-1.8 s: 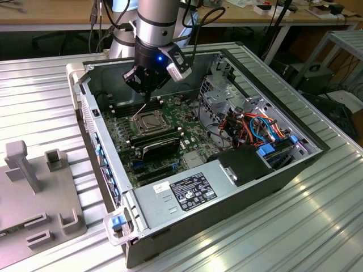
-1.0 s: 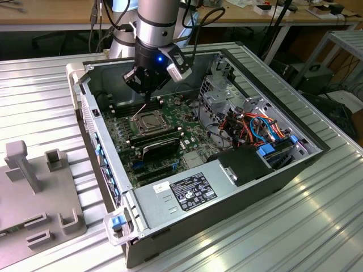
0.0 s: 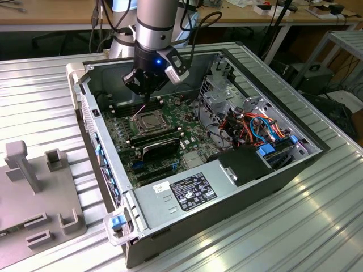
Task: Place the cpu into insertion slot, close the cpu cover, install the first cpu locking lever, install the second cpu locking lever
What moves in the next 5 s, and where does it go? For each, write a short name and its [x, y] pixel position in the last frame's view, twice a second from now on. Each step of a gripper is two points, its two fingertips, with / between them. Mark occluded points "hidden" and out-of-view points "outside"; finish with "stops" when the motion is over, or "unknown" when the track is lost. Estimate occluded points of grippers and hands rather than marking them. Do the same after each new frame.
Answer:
gripper: [146, 101]/[146, 101] [146, 101]/[146, 101] [148, 103]/[148, 103] [149, 105]/[149, 105] [150, 106]/[150, 106] stops

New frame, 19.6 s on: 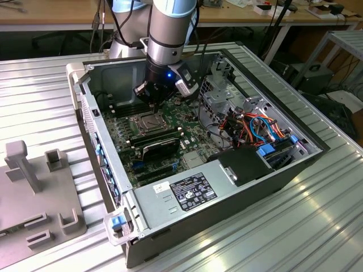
gripper: [155, 110]/[155, 110] [155, 110]/[155, 110] [155, 110]/[155, 110] [156, 111]/[156, 111] [156, 110]/[156, 110] [157, 107]/[156, 107] [157, 107]/[157, 107] [158, 109]/[158, 109] [160, 112]/[160, 112] [161, 114]/[161, 114] [162, 116]/[162, 116]

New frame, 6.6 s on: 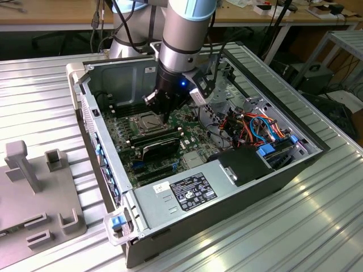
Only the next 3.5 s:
gripper: [165, 120]/[164, 120] [165, 121]/[165, 121] [163, 122]/[163, 122] [159, 124]/[159, 124] [155, 126]/[155, 126] [152, 126]/[151, 126] [148, 128]/[148, 128] [147, 128]/[147, 128]

